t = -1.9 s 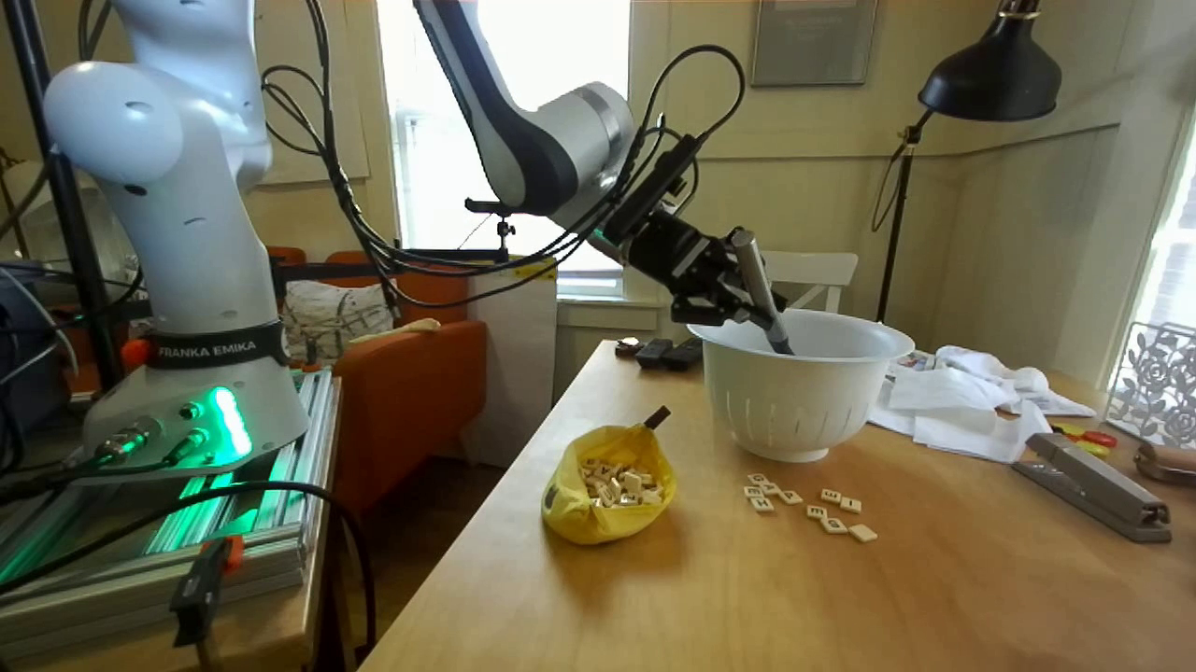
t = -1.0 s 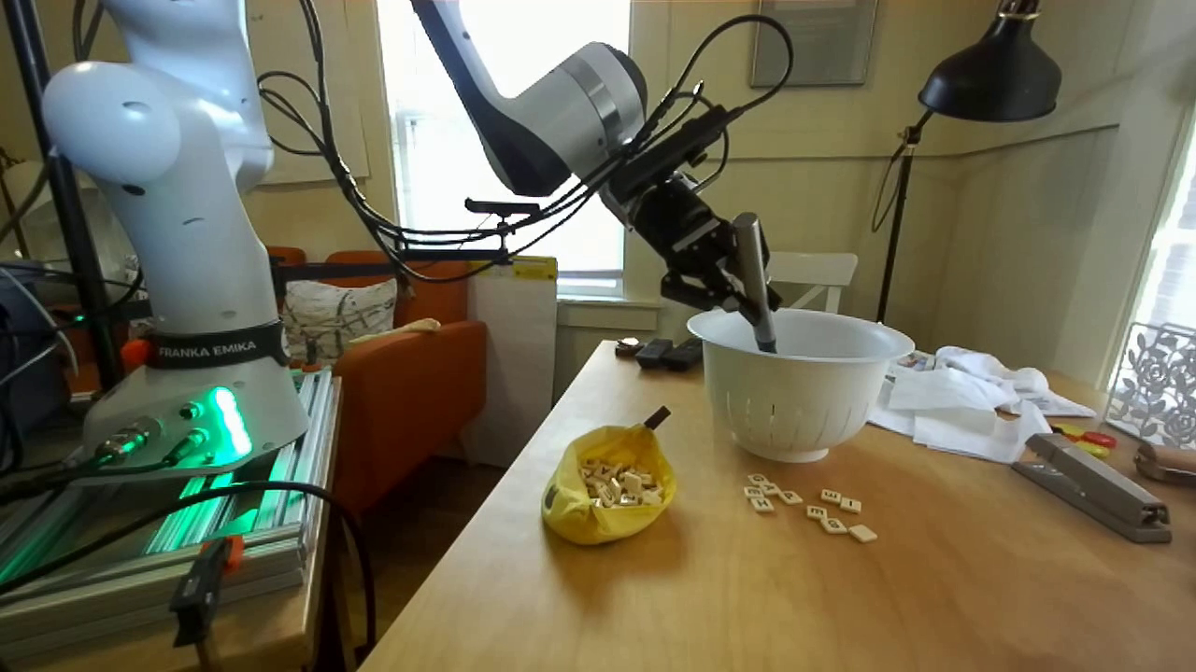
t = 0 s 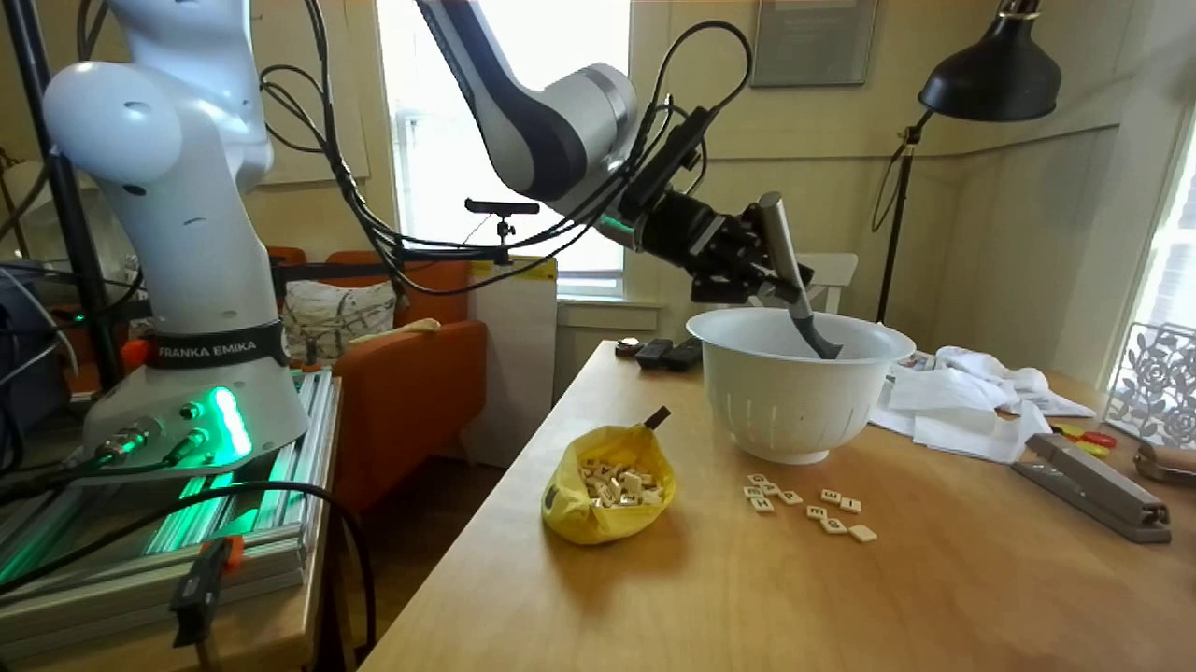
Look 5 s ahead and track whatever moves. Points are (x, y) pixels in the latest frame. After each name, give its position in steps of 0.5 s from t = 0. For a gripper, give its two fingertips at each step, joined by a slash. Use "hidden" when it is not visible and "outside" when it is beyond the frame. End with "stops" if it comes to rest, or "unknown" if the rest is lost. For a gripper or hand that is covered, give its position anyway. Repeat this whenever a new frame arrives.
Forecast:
black spatula with grey handle: (811, 321) (778, 344) (757, 349) (760, 336) (761, 330) (759, 335) (756, 340) (777, 328) (814, 306) (834, 295) (824, 309)
gripper: (808, 279)/(799, 295) (780, 314)/(768, 330) (761, 323)/(746, 337) (762, 312)/(746, 325) (787, 289)/(773, 302) (796, 268)/(786, 284) (765, 303)/(753, 317) (775, 303)/(762, 318) (813, 268)/(797, 285) (837, 263)/(815, 279) (805, 306)/(784, 313)

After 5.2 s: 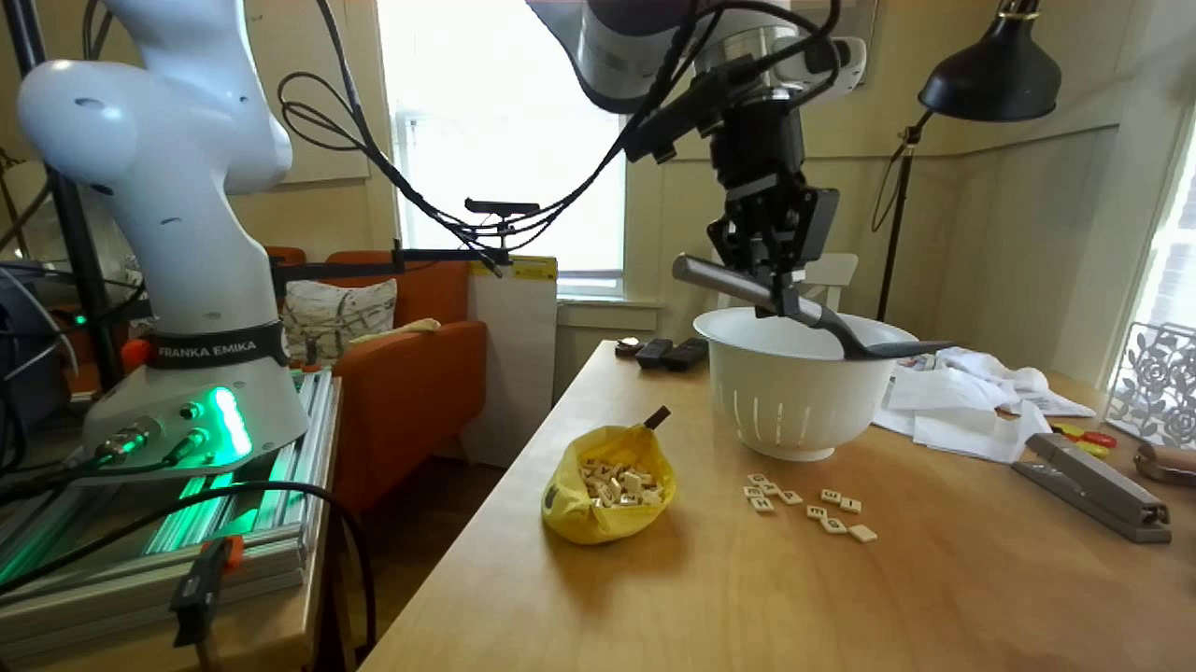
black spatula with grey handle: (817, 319) (879, 293) (934, 275) (946, 313) (960, 440) (972, 559) (970, 564) (968, 569) (972, 578) stops
gripper: (790, 314)/(772, 316) (779, 279)/(767, 274) (854, 286)/(844, 279) (850, 305)/(841, 298) (819, 433)/(819, 420) (857, 522)/(859, 504) (849, 521)/(847, 502) (855, 555)/(848, 534) (868, 577)/(858, 554) (871, 595)/(860, 572) (875, 604)/(862, 581)

